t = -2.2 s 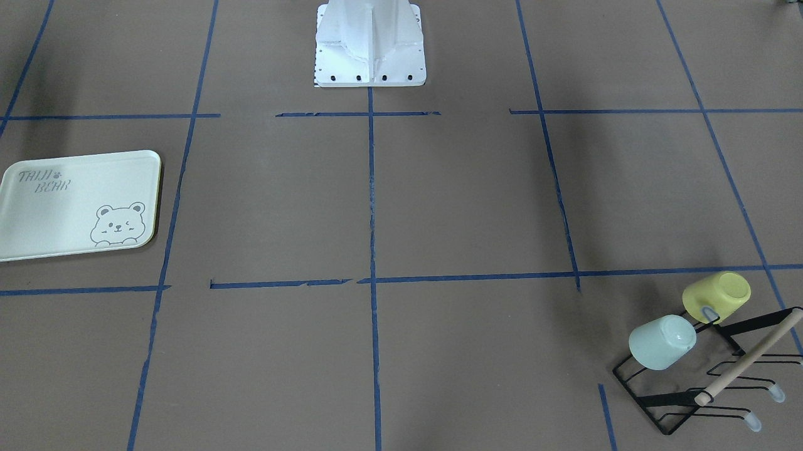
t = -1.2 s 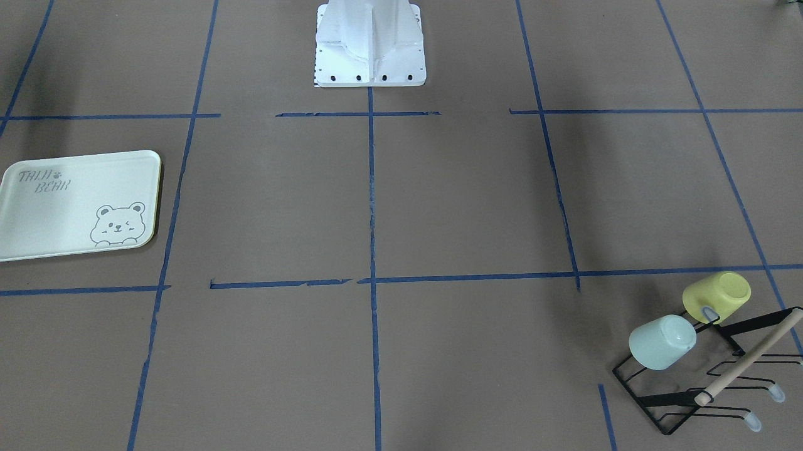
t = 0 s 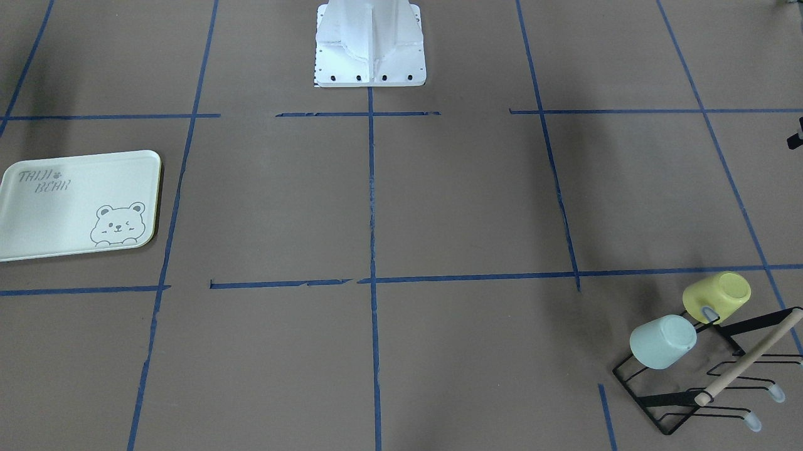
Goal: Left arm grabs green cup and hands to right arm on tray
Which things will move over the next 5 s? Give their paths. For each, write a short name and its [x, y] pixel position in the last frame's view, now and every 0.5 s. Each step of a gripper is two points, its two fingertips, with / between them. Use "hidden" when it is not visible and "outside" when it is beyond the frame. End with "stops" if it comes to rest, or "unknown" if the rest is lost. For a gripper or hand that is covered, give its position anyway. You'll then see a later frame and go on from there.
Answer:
pale green cup: [662, 342] [662, 342] [662, 342] [662, 342] [662, 342] [662, 342] [662, 343] [663, 344] [682, 338] [687, 295] [600, 236]
robot's left gripper: outside/[791, 145] [797, 178]/[752, 169] [736, 220]/[686, 220] [719, 283]/[668, 294] [713, 320]/[663, 335] [704, 323]/[654, 337] [697, 324]/[649, 337] [694, 332]/[650, 343] [699, 335]/[664, 344] [750, 273]/[710, 282] [655, 226]/[619, 234]
robot's right gripper: outside outside outside outside outside outside outside outside outside outside [7, 131]/outside

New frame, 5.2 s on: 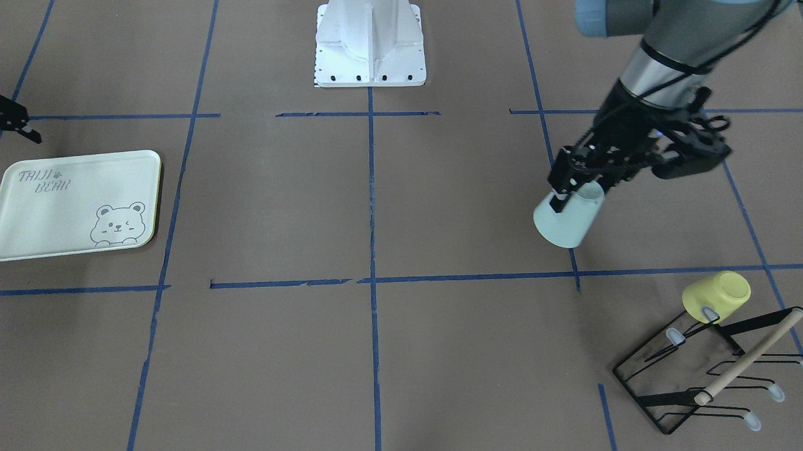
pale green cup: [568, 214] [467, 161] [389, 111] [374, 71] [360, 31] [350, 6] [346, 4] [344, 3] [342, 2] [338, 1] [333, 1]
robot's left gripper: [594, 203]/[561, 210] [465, 150]/[437, 151] [396, 102]/[374, 92] [367, 62]/[355, 41] [357, 21]/outside [353, 9]/outside [348, 5]/outside [346, 2]/outside [344, 3]/outside [341, 3]/outside [344, 3]/outside
robot's right gripper: [37, 141]/outside [152, 151]/[112, 175] [225, 85]/[202, 116] [263, 7]/[256, 50] outside/[293, 9] outside outside outside outside outside outside

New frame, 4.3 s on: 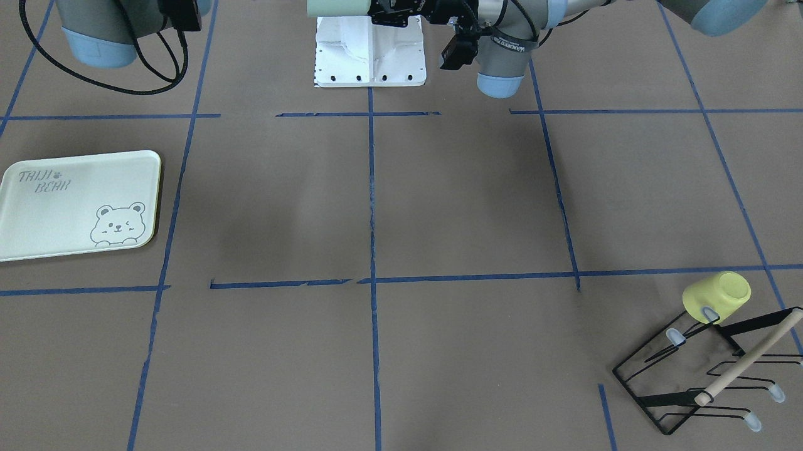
pale green cup: [340, 1] [335, 1] [330, 0] [310, 6] [269, 22] [206, 57] [111, 122] [49, 166] [39, 176] [41, 182] [51, 186]
robot's left gripper: [343, 3]/outside [342, 3]/outside [348, 9]/outside [356, 20]/outside [360, 22]/outside [371, 45]/[377, 13] [401, 103]/[400, 79] [444, 162]/[420, 146] [469, 181]/[437, 169] stops
robot's right gripper: outside outside outside outside outside [181, 54]/[181, 55] [64, 134]/[64, 135] [46, 164]/[45, 164] [42, 172]/[41, 172] [57, 175]/[56, 175] [67, 182]/[64, 182]

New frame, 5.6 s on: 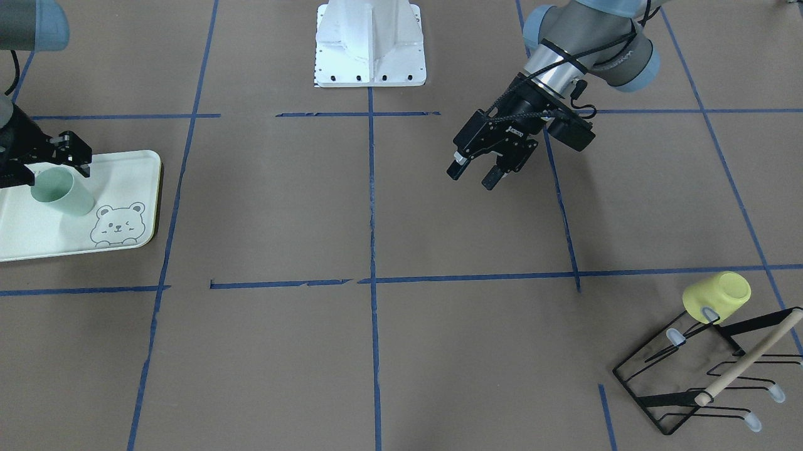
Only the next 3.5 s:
robot's left gripper: [484, 187]/[452, 177] [560, 203]/[522, 195] [721, 194]/[674, 185] outside outside outside outside/[800, 100] outside/[800, 99]
robot's right gripper: [84, 175]/[39, 182] [1, 153]/outside outside outside outside outside outside outside

